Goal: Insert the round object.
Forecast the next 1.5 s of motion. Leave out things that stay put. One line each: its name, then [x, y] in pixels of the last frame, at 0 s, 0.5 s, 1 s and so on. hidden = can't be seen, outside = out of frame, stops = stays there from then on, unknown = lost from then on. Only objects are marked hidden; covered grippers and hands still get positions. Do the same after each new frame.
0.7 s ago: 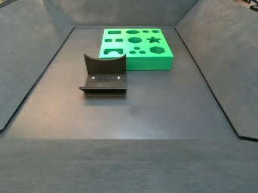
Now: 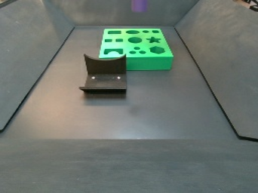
purple cylinder: [139, 3] [137, 16] [135, 25] [134, 26]

